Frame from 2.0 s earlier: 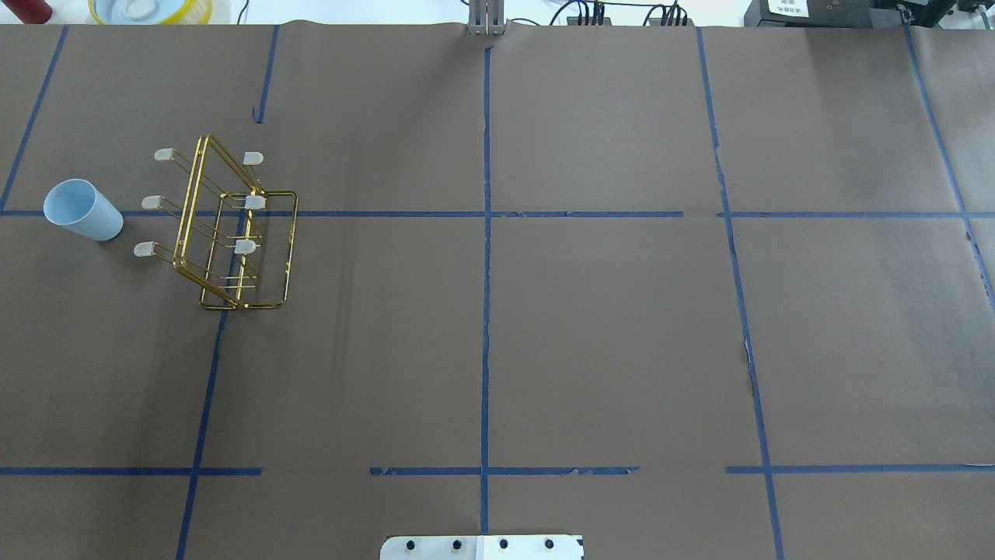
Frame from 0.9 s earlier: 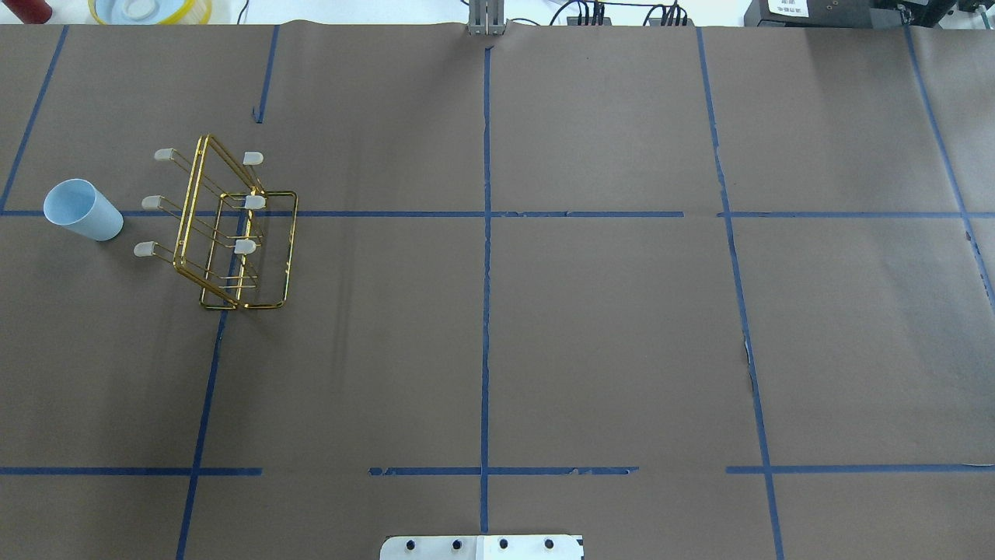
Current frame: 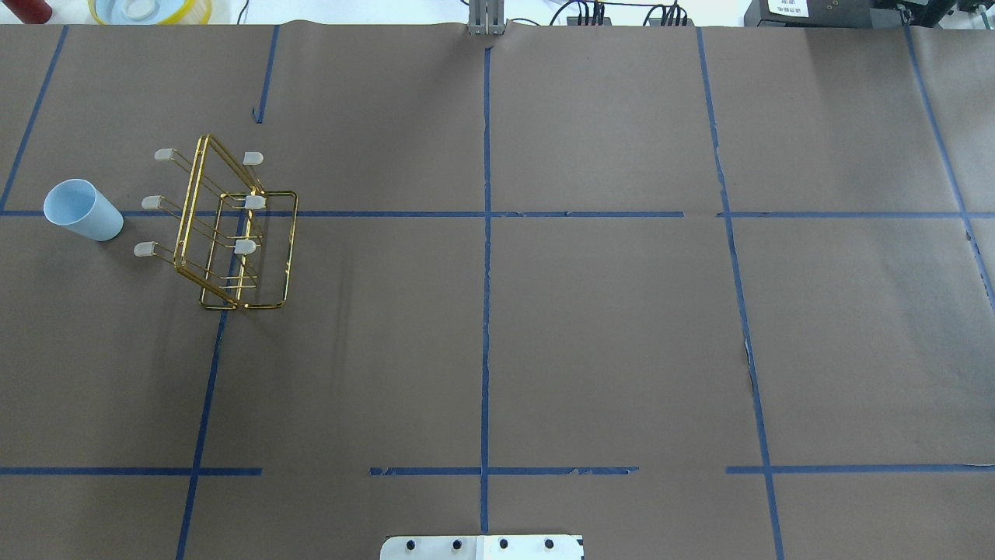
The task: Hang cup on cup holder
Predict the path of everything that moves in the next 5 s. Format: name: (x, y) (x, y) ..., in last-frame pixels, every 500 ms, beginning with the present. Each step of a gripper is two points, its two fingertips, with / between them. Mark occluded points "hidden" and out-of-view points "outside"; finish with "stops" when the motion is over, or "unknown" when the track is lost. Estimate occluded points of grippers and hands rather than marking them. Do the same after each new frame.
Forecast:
robot's left gripper: outside outside/(20, 214) (3, 248)/(69, 231) (19, 250)/(79, 228) (35, 240)/(93, 220) (45, 233)/(103, 215) (58, 232)/(116, 214) (62, 234)/(119, 217) (59, 235)/(115, 217) (58, 233)/(114, 215) (53, 228)/(108, 210)

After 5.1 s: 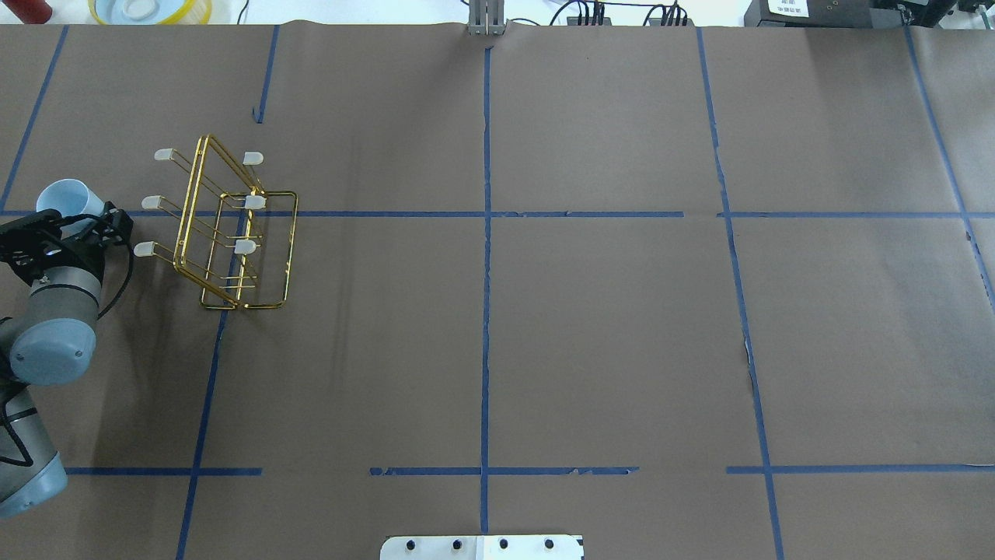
light blue cup: (73, 208) (69, 203) (65, 198) (39, 182) (2, 160) hidden hidden hidden hidden (5, 152) (22, 165)
robot's left gripper: (54, 227)/(108, 209) (59, 224)/(112, 206) (60, 218)/(104, 203) (43, 183)/(82, 169) outside/(9, 141) outside outside outside outside (13, 126)/outside (53, 149)/outside

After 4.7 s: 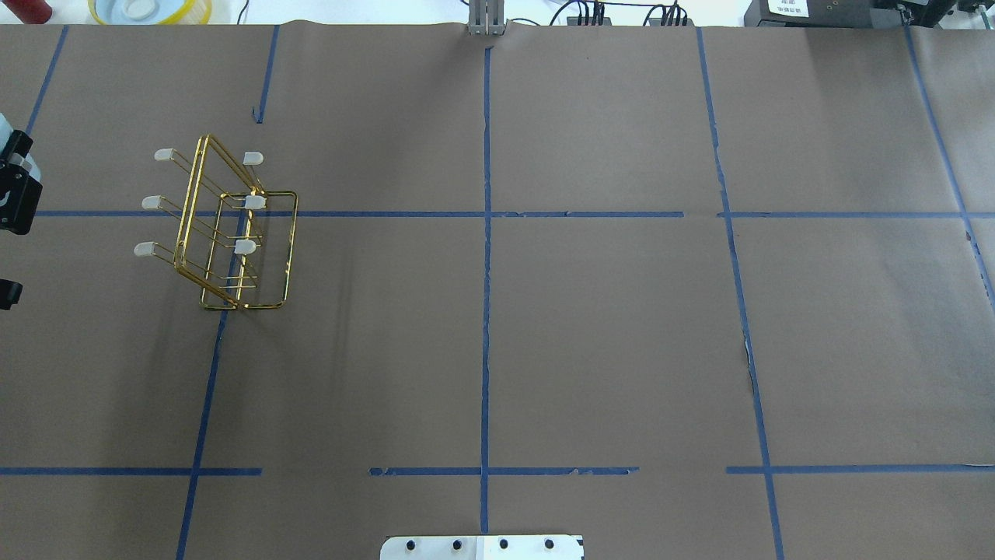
light blue cup: (5, 152) (36, 174) (72, 194) (104, 200) (111, 208) (118, 215) (148, 246) (169, 261) stops
robot's left gripper: (29, 135)/outside (68, 162)/(11, 155) (108, 179)/(55, 177) (140, 185)/(90, 184) (141, 191)/(92, 192) (144, 193)/(95, 194) (154, 199)/(86, 200) (149, 199)/(73, 194) (136, 211)/(50, 183) (145, 212)/(65, 161) (151, 166)/(89, 101)

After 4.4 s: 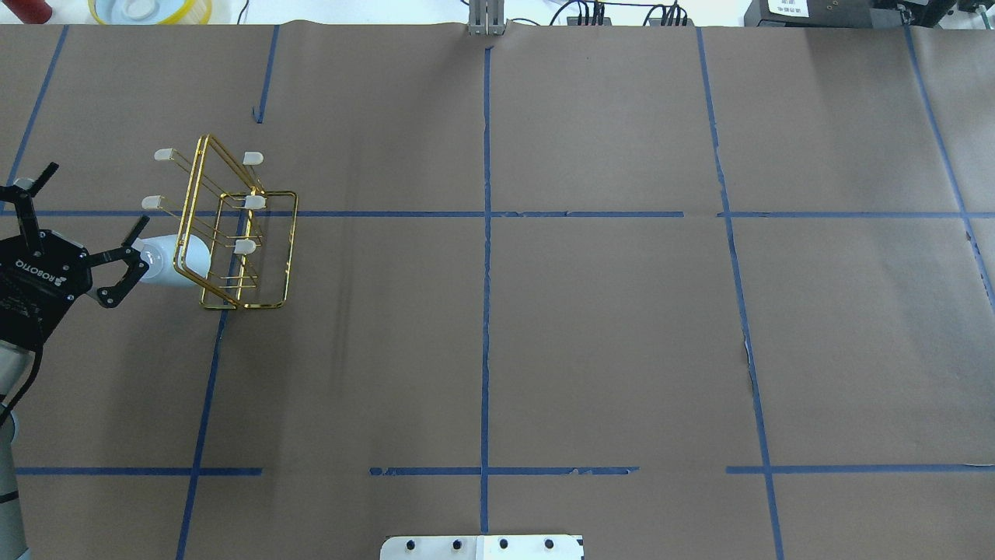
robot's left gripper: (145, 215)/(64, 167) (151, 174)/(86, 111) (123, 136)/(87, 66) (6, 143)/(9, 82) outside outside outside outside outside outside outside

